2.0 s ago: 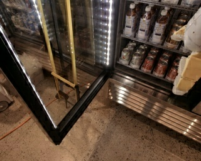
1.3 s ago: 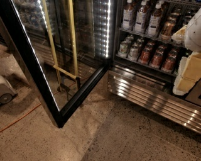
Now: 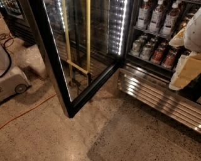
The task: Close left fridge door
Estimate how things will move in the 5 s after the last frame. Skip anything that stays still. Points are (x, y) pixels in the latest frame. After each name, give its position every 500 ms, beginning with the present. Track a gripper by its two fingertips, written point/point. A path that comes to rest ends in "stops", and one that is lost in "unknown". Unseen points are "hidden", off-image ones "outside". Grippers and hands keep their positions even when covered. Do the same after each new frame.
metal-framed glass fridge door: (76, 46) (76, 46) (76, 46) (76, 46) (76, 46) (76, 46) (76, 46) (76, 46) (105, 46) (147, 48) (160, 50)
gripper: (170, 43)/(171, 88) (167, 57)/(168, 75) (166, 65)/(166, 72) (161, 77)/(162, 81) (152, 101)/(152, 105) (148, 102)/(148, 106) (141, 97)/(142, 102) (130, 90)/(131, 94) (127, 89)/(128, 93) stops

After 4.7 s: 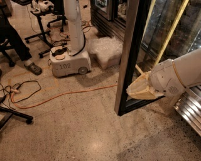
gripper: (127, 89)/(128, 93) (126, 91)/(127, 96) (120, 104)/(120, 108) (114, 117)/(113, 121) (113, 121)/(112, 125) (113, 117)/(111, 121) (115, 110)/(113, 113) (118, 104)/(115, 106) (111, 104)/(108, 106) (99, 104)/(96, 106) (92, 103)/(89, 105)

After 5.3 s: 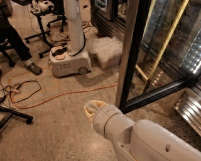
gripper: (89, 102)/(86, 104) (92, 89)/(89, 91) (91, 82)/(87, 84) (92, 81)/(88, 83) (87, 78)/(83, 79) (85, 73)/(81, 74) (86, 69)/(83, 70) (100, 59)/(96, 60) (110, 56)/(105, 56) (109, 54)/(105, 54) (111, 52)/(106, 52)

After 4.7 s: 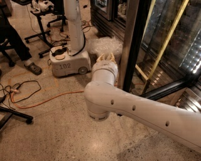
metal-framed glass fridge door: (160, 50) (160, 50) (160, 50) (160, 50) (160, 50) (160, 50) (149, 48) (138, 45) (136, 42) (156, 51) (161, 51)
gripper: (110, 53)/(105, 53) (111, 52)/(106, 52) (109, 49)/(105, 48) (105, 45)/(102, 44) (100, 41)/(99, 40) (101, 40)/(99, 39) (103, 39)/(101, 38) (105, 37)/(103, 36) (105, 37)/(102, 36) (106, 37)/(103, 36) (111, 38)/(109, 36)

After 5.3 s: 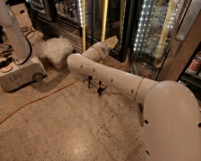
metal-framed glass fridge door: (163, 51) (135, 44) (126, 43) (125, 44) (124, 45) (126, 44) (128, 42) (130, 41) stops
gripper: (117, 38)/(115, 36) (115, 37)/(113, 35) (114, 37)/(112, 35) (115, 37)/(113, 35) (115, 36)/(113, 35) (120, 36)/(118, 34) (127, 36)/(125, 35) (134, 37)/(132, 36) (139, 36)/(136, 35) (147, 33)/(144, 32) (154, 30)/(151, 30)

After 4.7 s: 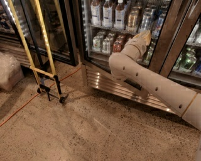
metal-framed glass fridge door: (131, 41) (132, 41) (133, 41) (135, 42) (138, 44) (139, 46) stops
gripper: (150, 31)/(147, 31) (156, 30)/(153, 29) (162, 28)/(158, 28) (166, 27)/(162, 26) (166, 26)/(162, 26) (171, 27)/(165, 27) (170, 28)/(164, 28) (168, 28)/(162, 28) (165, 29)/(160, 28) (170, 39)/(166, 38) (173, 53)/(170, 51)

